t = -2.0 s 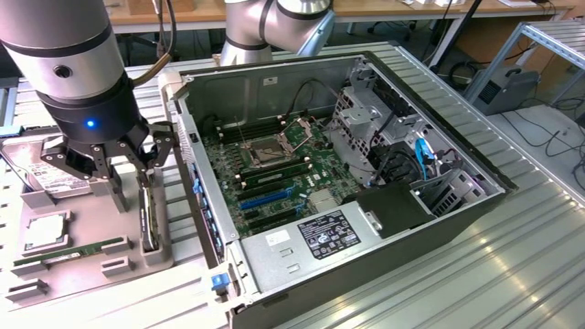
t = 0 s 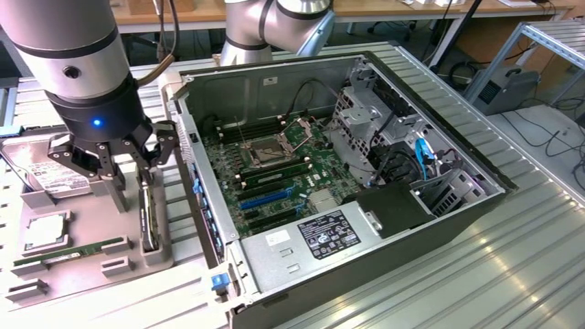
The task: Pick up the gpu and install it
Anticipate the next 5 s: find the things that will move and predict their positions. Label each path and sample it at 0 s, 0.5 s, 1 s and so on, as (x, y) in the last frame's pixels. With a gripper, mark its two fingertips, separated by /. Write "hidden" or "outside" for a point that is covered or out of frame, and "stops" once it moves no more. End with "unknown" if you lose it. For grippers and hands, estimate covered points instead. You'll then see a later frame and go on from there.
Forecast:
gripper: (150, 182)/(125, 186) (151, 183)/(126, 187) (152, 183)/(127, 188) (153, 184)/(129, 189) (154, 185)/(130, 189) (156, 186)/(132, 190) (156, 187)/(132, 191) (157, 188)/(133, 193) stops

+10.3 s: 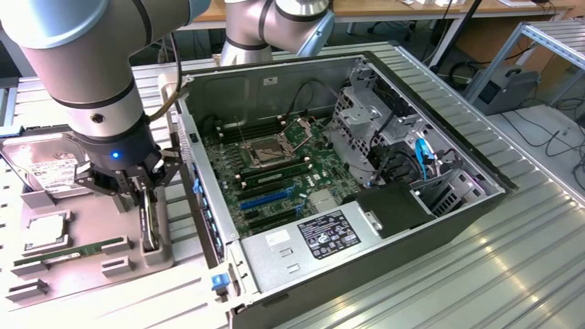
graphics card: (148, 214) (148, 214) (148, 214) (148, 213) (147, 212) (146, 211) (146, 210) (145, 208) (144, 207) (143, 205) (142, 202)
gripper: (153, 199)/(141, 202) (153, 199)/(141, 202) (153, 199)/(141, 202) (153, 199)/(141, 201) (152, 197)/(140, 200) (152, 196)/(140, 199) (151, 195)/(139, 198) (151, 193)/(138, 196) (150, 191)/(137, 193) (149, 189)/(136, 191) (148, 186)/(135, 189)

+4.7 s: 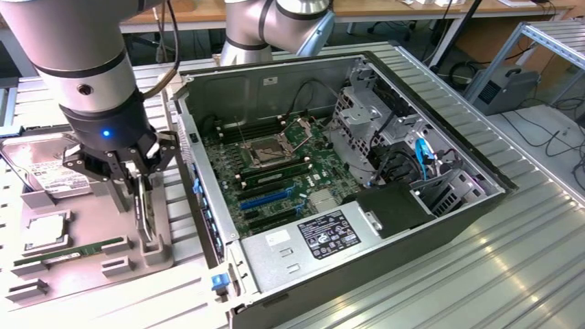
graphics card: (143, 204) (142, 202) (141, 199) (140, 197) (139, 194) (138, 191) (136, 188) (132, 179) (129, 171) (126, 163) (123, 156)
gripper: (149, 188)/(136, 190) (148, 185)/(135, 188) (147, 183)/(134, 186) (146, 181)/(133, 183) (145, 178)/(132, 181) (144, 175)/(131, 178) (143, 173)/(130, 175) (142, 170)/(129, 172) (141, 166)/(127, 168) (137, 155)/(123, 157) (132, 139)/(116, 141)

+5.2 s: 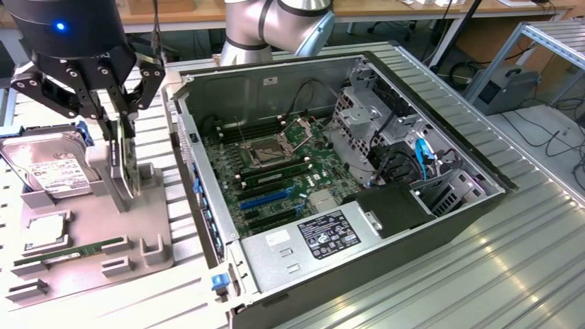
graphics card: (122, 154) (122, 152) (122, 150) (122, 150) (122, 147) (122, 143) (125, 141) (132, 139) (140, 136) (149, 133) (163, 129)
gripper: (130, 135)/(114, 137) (129, 133)/(114, 135) (129, 132)/(113, 134) (130, 132)/(114, 134) (132, 131)/(116, 134) (130, 127)/(114, 129) (130, 123)/(114, 125) (137, 120)/(120, 122) (145, 118)/(129, 120) (153, 116)/(138, 118) (164, 112)/(148, 114)

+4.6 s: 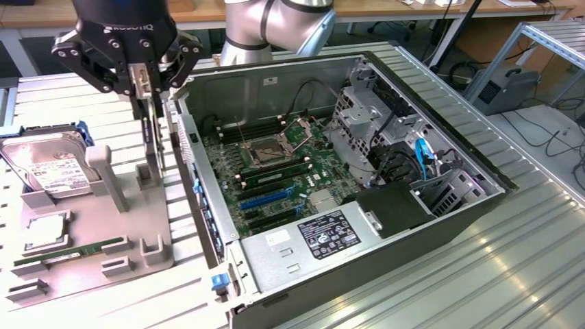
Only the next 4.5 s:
graphics card: (151, 133) (166, 128) (180, 124) (195, 120) (208, 116) (217, 114) (219, 113) (225, 113) (233, 112) (242, 112)
gripper: (156, 115)/(140, 117) (166, 112)/(150, 113) (174, 109)/(159, 110) (188, 106)/(173, 107) (209, 102)/(194, 102) (219, 100)/(205, 100) (219, 100)/(205, 100) (226, 100)/(213, 100) (234, 99)/(221, 99) (242, 99)/(229, 99)

